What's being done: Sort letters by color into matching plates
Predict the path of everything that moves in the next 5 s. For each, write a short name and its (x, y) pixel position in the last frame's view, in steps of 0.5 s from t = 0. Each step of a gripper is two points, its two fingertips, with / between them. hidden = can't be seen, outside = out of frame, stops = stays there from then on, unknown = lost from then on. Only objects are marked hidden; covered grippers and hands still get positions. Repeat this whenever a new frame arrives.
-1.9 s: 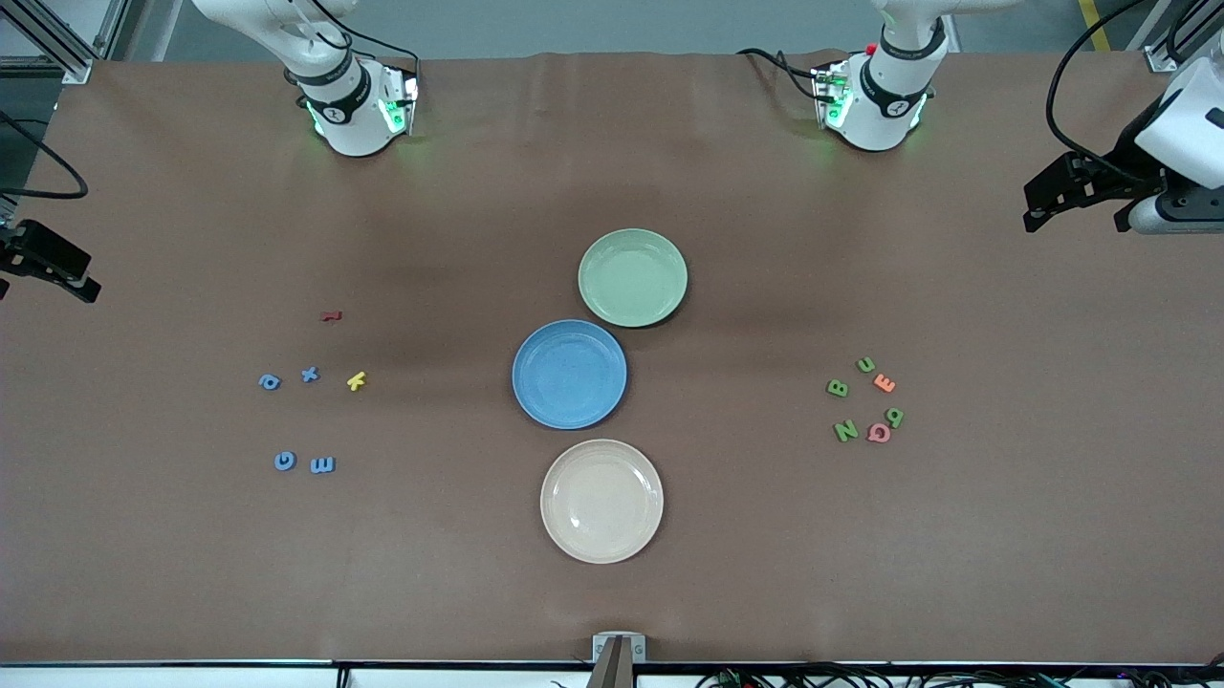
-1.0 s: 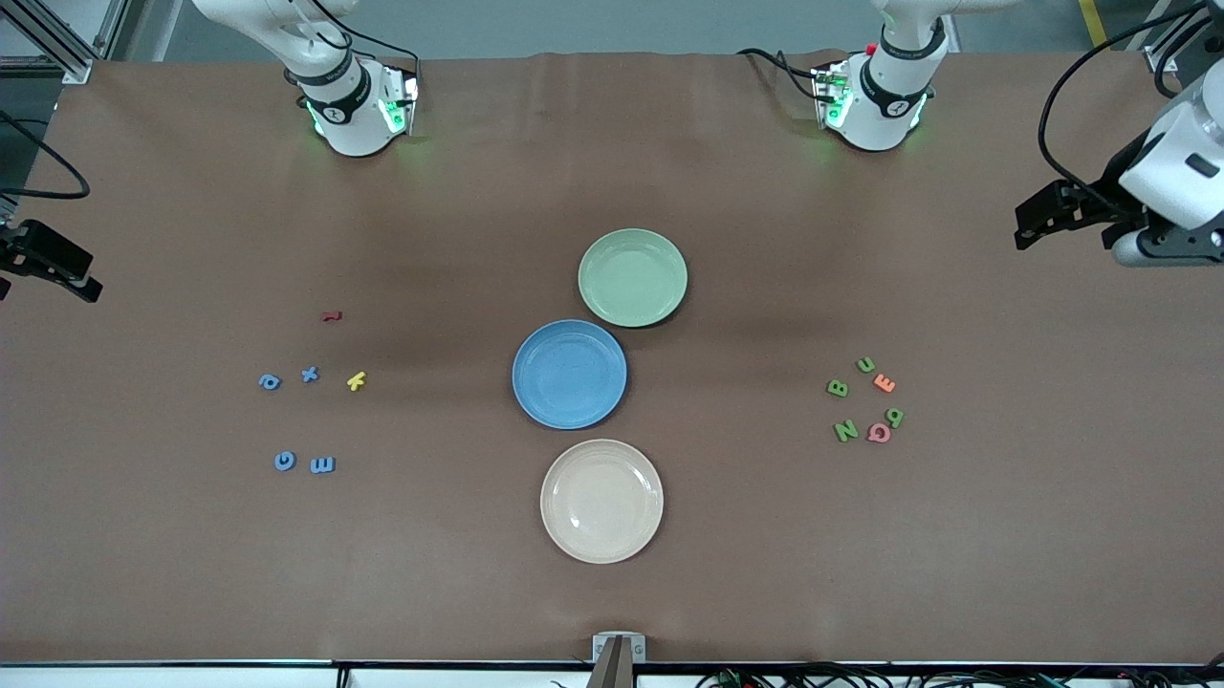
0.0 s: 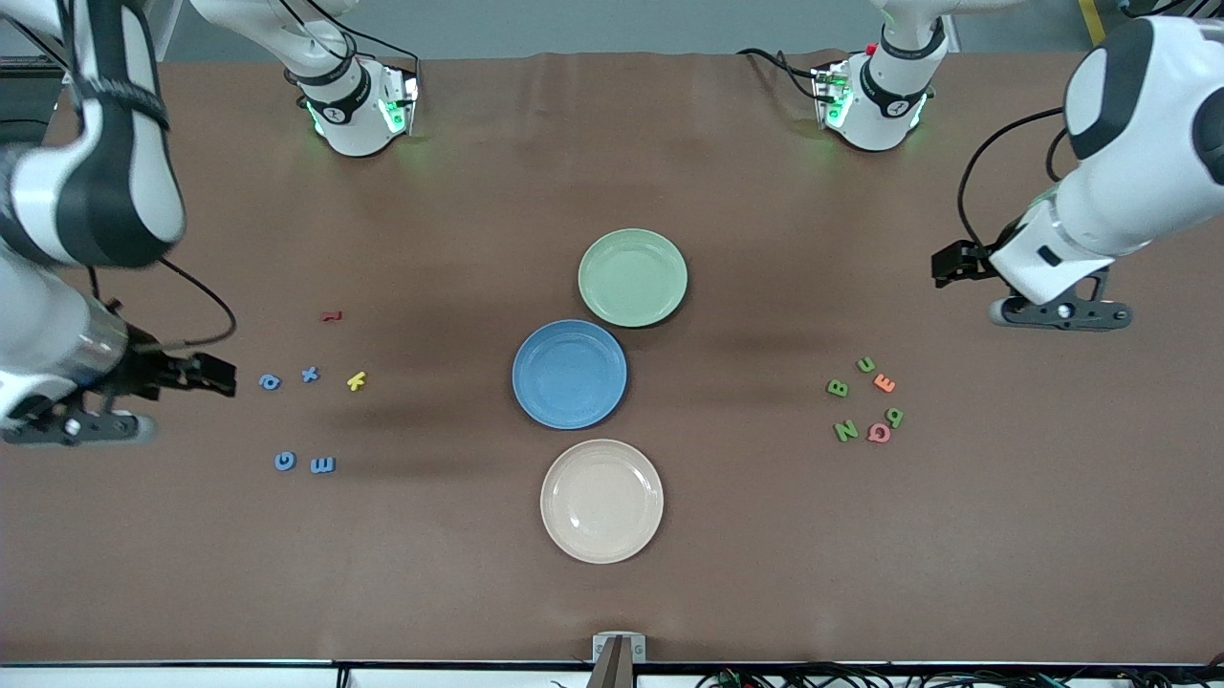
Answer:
robot's left gripper: (937, 283)/(1005, 287) (882, 286)/(947, 295) (850, 290)/(909, 302) (835, 292)/(890, 304) (824, 300)/(873, 312) (817, 322)/(858, 334) (826, 356)/(864, 366) (826, 373)/(861, 384) (824, 387)/(854, 397) stops
robot's right gripper: (163, 395)/(233, 392) (233, 443)/(294, 439) (282, 450)/(335, 447) (295, 461)/(346, 457) (294, 463)/(344, 458) (304, 467)/(348, 462) (312, 467)/(343, 464) (316, 468)/(338, 466) (333, 457)/(355, 455) (431, 412)/(454, 414) (521, 380)/(543, 383)

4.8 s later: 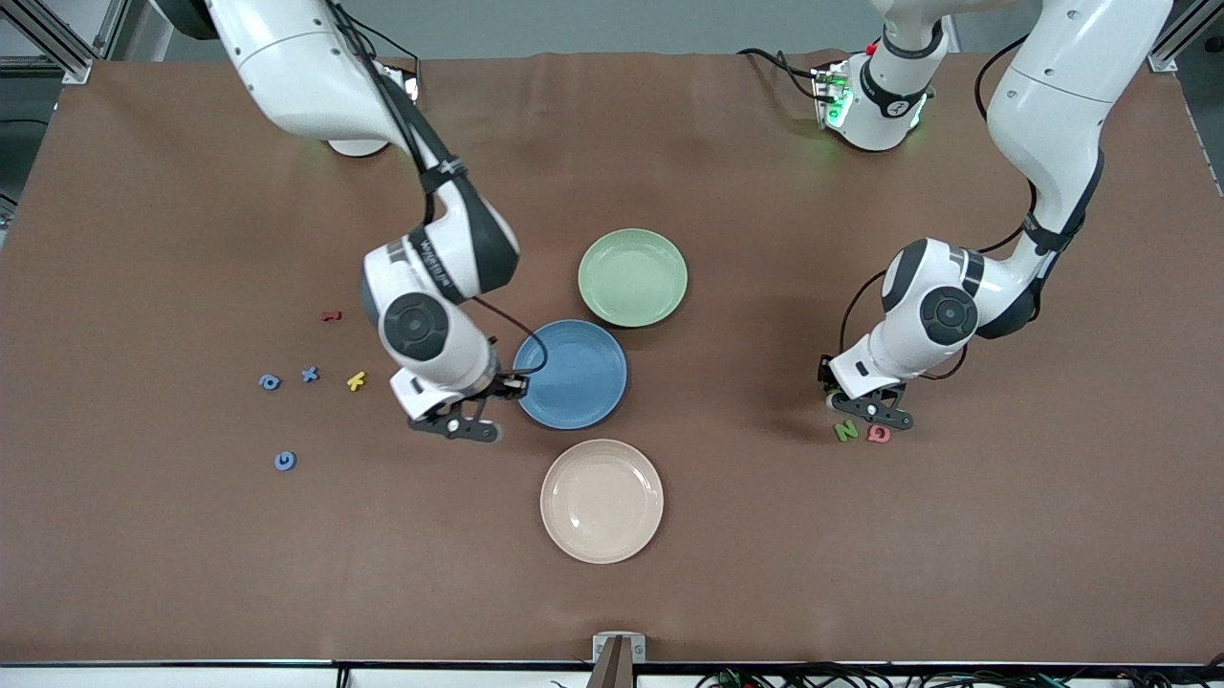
robot's left gripper: (826, 387)/(853, 395) (830, 388)/(848, 394) (816, 375)/(834, 380) (744, 342)/(763, 342) (688, 305)/(706, 300) (641, 274)/(656, 265) (632, 283)/(665, 263) (692, 355)/(736, 334) (772, 406)/(818, 386) (810, 433)/(857, 410) (814, 436)/(855, 415)
robot's right gripper: (489, 389)/(511, 393) (538, 381)/(560, 384) (561, 375)/(583, 377) (575, 369)/(596, 370) (549, 361)/(598, 363) (444, 376)/(500, 377) (310, 413)/(365, 411) (260, 437)/(313, 431) (259, 452)/(309, 443) (259, 461)/(306, 448) (262, 465)/(302, 453)

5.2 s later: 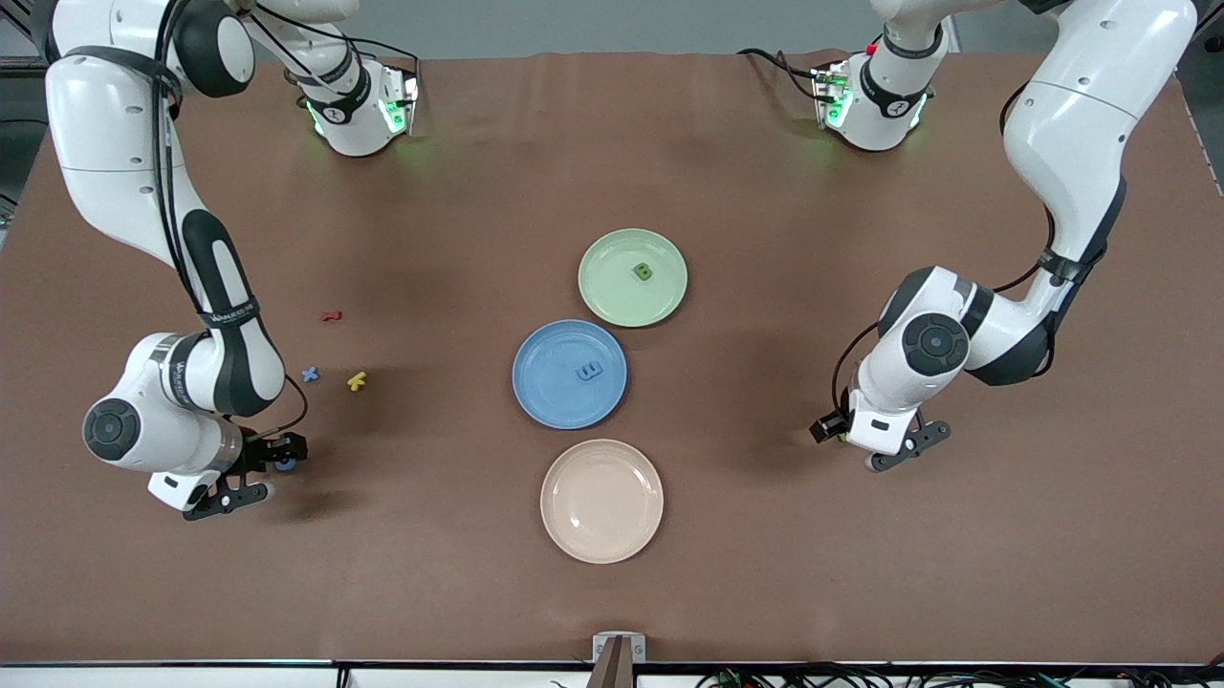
blue letter G: (285, 461) (285, 461) (286, 460) (302, 453) hidden hidden hidden hidden (572, 357) stops
green letter N: (845, 430) (845, 430) (845, 430) hidden hidden hidden hidden hidden hidden (652, 290) (652, 290)
robot's left gripper: (823, 436)/(860, 417) (833, 435)/(866, 416) (830, 433)/(861, 416) (834, 438)/(863, 422) (840, 438)/(855, 429) (822, 427)/(837, 419) (758, 382)/(772, 372) (696, 333)/(708, 321) (640, 289)/(652, 277) (648, 312)/(675, 286) (723, 374)/(759, 344)
robot's right gripper: (264, 466)/(302, 455) (271, 466)/(298, 458) (276, 466)/(294, 460) (294, 457)/(313, 451) (367, 425)/(388, 423) (482, 384)/(503, 385) (534, 374)/(553, 374) (554, 365)/(573, 364) (562, 356)/(580, 355) (533, 349)/(582, 347) (421, 348)/(478, 349)

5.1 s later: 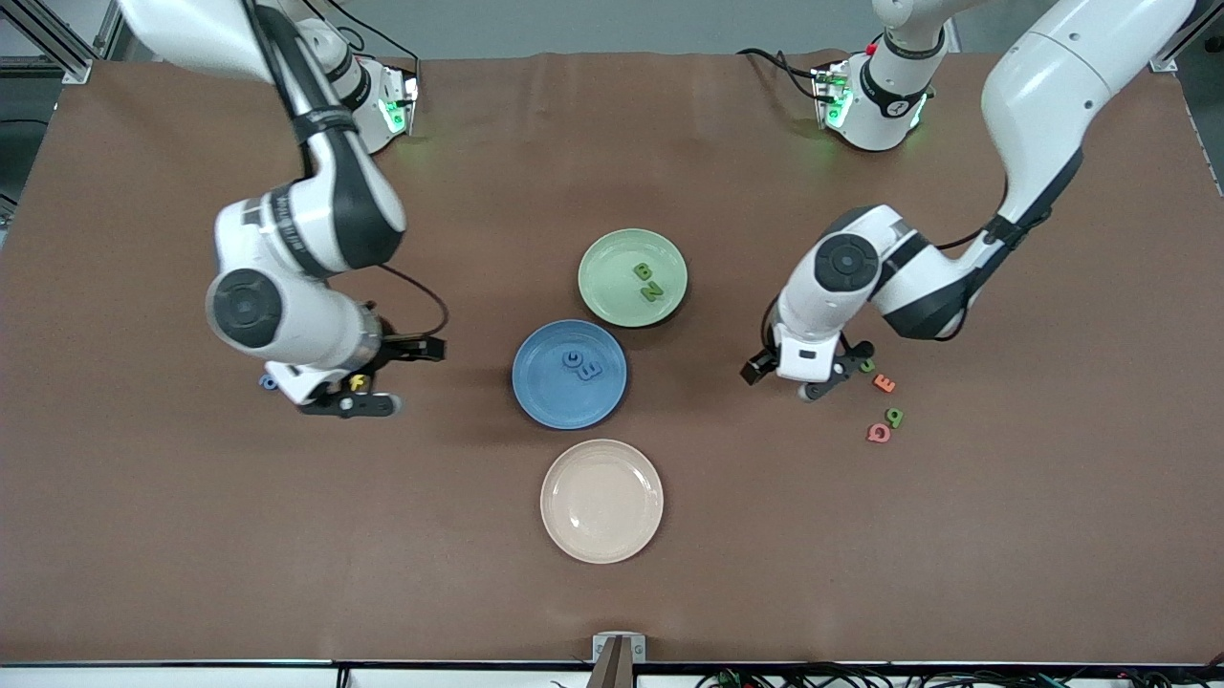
green letter u: (866, 363) hidden (866, 363) (866, 363) hidden hidden hidden hidden hidden hidden (652, 287)
robot's left gripper: (751, 377)/(787, 350) (832, 376)/(864, 354) (851, 362)/(878, 342) (854, 368)/(877, 350) (852, 372)/(875, 356) (856, 373)/(877, 358) (859, 372)/(869, 365) (826, 369)/(837, 362) (759, 346)/(769, 339) (677, 305)/(687, 297) (645, 287)/(660, 275)
robot's right gripper: (384, 353)/(441, 353) (264, 380)/(319, 377) (269, 388)/(319, 385) (270, 380)/(318, 377) (283, 384)/(327, 382) (294, 379)/(326, 378) (299, 380)/(317, 379) (301, 381)/(314, 380) (304, 386)/(319, 385) (417, 367)/(434, 368) (527, 366)/(541, 367)

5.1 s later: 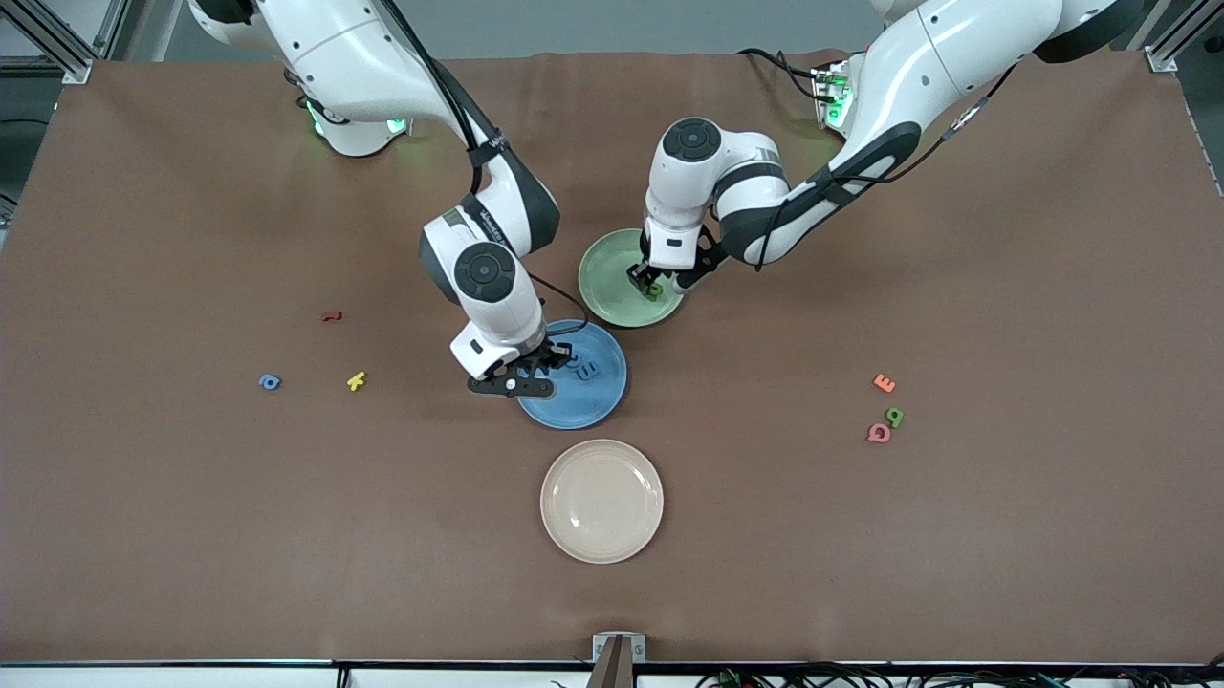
robot's left gripper: (645, 290)/(663, 275) (682, 341)/(716, 311) (771, 380)/(814, 357) (849, 397)/(901, 391) (882, 401)/(934, 413) (884, 407)/(926, 427) (885, 412)/(916, 429) (888, 414)/(910, 426) (888, 415)/(907, 425) stops
robot's right gripper: (531, 368)/(546, 368) (541, 371)/(556, 371) (520, 368)/(557, 368) (392, 378)/(448, 374) (269, 394)/(323, 388) (226, 391)/(276, 387) (237, 387)/(285, 384) (239, 383)/(286, 381) (249, 386)/(287, 384) (259, 387)/(278, 386) (259, 393)/(279, 391)

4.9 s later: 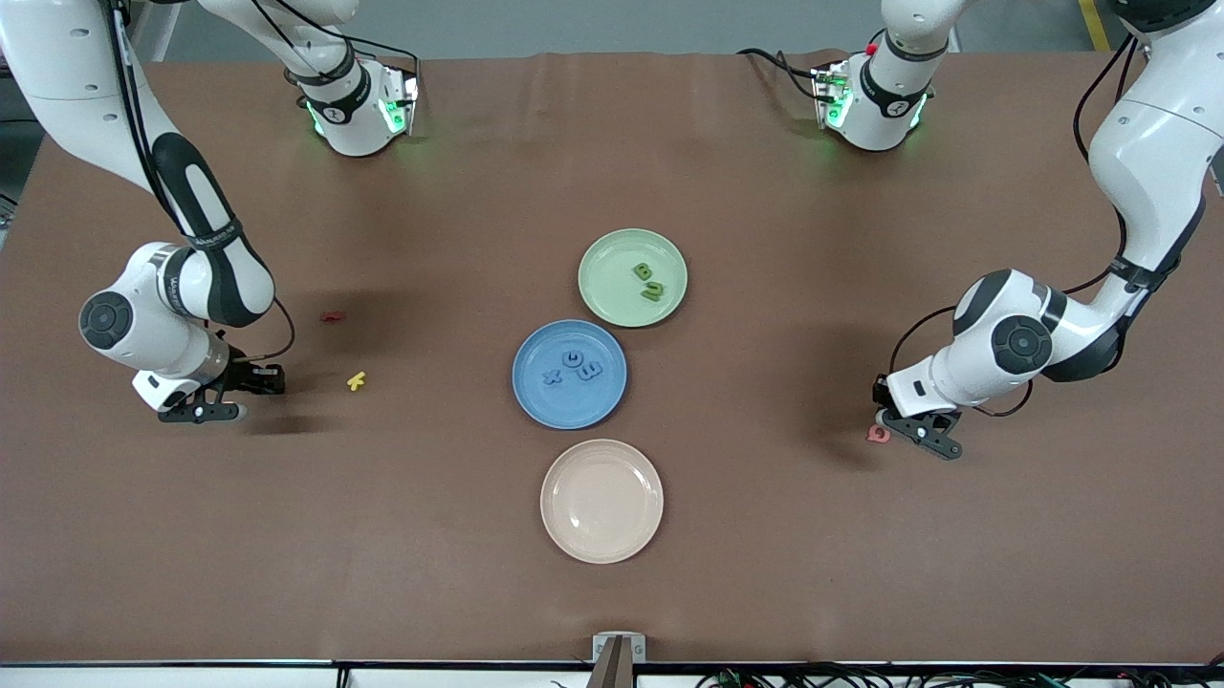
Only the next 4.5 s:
robot's left gripper: (881, 410)/(900, 420) (884, 411)/(897, 418) (879, 410)/(892, 417) (847, 395)/(861, 402) (793, 363)/(807, 368) (741, 334)/(756, 336) (702, 299)/(717, 298) (654, 267)/(668, 265) (642, 263)/(657, 260) (627, 290)/(669, 276)
robot's right gripper: (259, 389)/(279, 388) (253, 393)/(275, 390) (303, 381)/(327, 379) (455, 361)/(478, 365) (542, 367)/(563, 369) (552, 383)/(572, 384) (551, 395)/(572, 395) (539, 392)/(582, 393) (460, 325)/(520, 328) (259, 258)/(325, 261)

